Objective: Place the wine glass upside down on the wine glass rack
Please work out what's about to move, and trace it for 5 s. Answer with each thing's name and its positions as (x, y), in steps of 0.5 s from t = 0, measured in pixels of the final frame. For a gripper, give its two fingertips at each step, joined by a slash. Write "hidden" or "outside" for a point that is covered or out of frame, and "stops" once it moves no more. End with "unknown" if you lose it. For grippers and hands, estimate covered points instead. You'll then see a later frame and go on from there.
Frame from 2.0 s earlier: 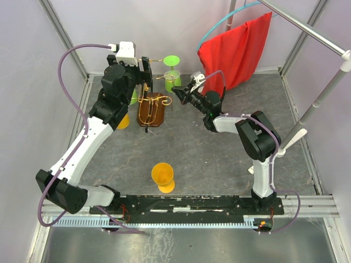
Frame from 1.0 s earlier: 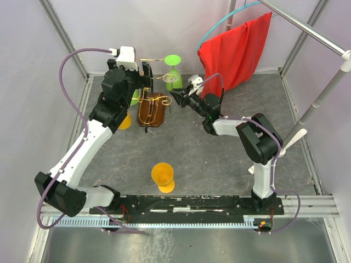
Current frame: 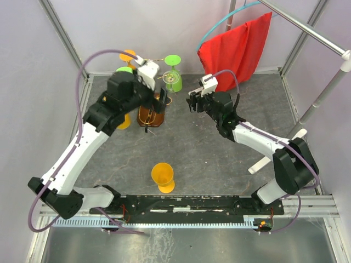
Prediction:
orange plastic wine glass: (163, 177) (163, 177) (163, 177) (163, 177) (166, 176) (172, 172) (183, 137) (193, 100) (197, 67) (188, 58) (188, 57)
robot's left gripper: (153, 88)/(170, 99) (166, 131)/(179, 147) (155, 151)/(169, 163) (153, 161)/(167, 172) (157, 163)/(164, 168) (164, 163)/(164, 163) (182, 138)/(182, 138) (184, 91)/(184, 91) (180, 67)/(180, 67) (171, 66)/(171, 66) (174, 65)/(174, 65)
robot's right gripper: (187, 99)/(199, 93) (194, 108)/(207, 103) (197, 109)/(210, 104) (199, 111)/(212, 106) (200, 111)/(213, 106) (205, 112)/(218, 107) (223, 103)/(238, 105) (228, 104)/(243, 108) (221, 84)/(232, 89) (217, 49)/(219, 57) (208, 43)/(206, 50)

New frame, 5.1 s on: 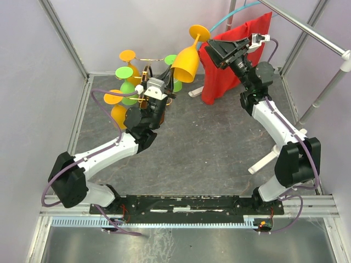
orange plastic wine glass: (189, 57) (189, 57) (188, 58) (186, 58) (184, 58) (183, 62) (180, 86) (177, 110) (174, 119) (171, 117) (169, 114)
robot's left gripper: (174, 65)/(174, 65) (175, 65)/(175, 65) (174, 66)/(174, 66) (176, 68)/(176, 68) (173, 68)/(179, 71) (158, 81)/(179, 91) (127, 65)/(149, 67) (127, 70)/(148, 71) (125, 72)/(146, 73) (123, 75)/(144, 75) (123, 77)/(144, 78)
robot's right gripper: (208, 40)/(206, 47) (194, 45)/(193, 49) (191, 45)/(191, 48) (191, 45)/(190, 48) (190, 46)/(190, 46) (190, 41)/(190, 41) (193, 86)/(193, 86) (176, 106)/(176, 106) (167, 111)/(167, 111) (163, 110)/(163, 110) (163, 105)/(163, 105)

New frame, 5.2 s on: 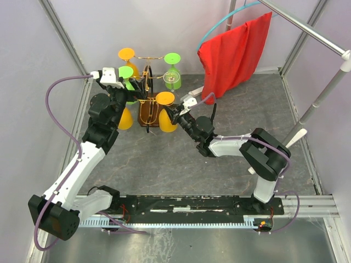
robot's left gripper: (123, 77)/(143, 78) (124, 77)/(144, 78) (124, 78)/(145, 78) (124, 78)/(145, 79) (124, 78)/(145, 77) (122, 66)/(144, 63) (115, 70)/(136, 64) (112, 71)/(133, 64) stops
robot's right gripper: (164, 103)/(164, 103) (168, 102)/(168, 102) (169, 105)/(169, 104) (164, 110)/(167, 107) (172, 117)/(187, 106) (199, 106)/(218, 101) (215, 90)/(236, 88) (214, 92)/(234, 91) stops

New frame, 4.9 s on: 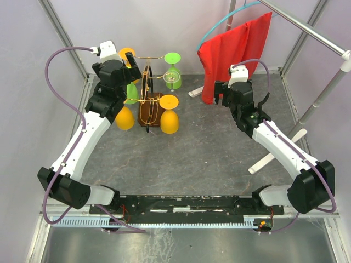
robot's right gripper: (217, 92)/(237, 91) (218, 92)/(238, 91) (218, 93)/(238, 92) (218, 93)/(238, 92) (218, 92)/(238, 92) (218, 92)/(238, 91) (222, 88)/(242, 88) stops

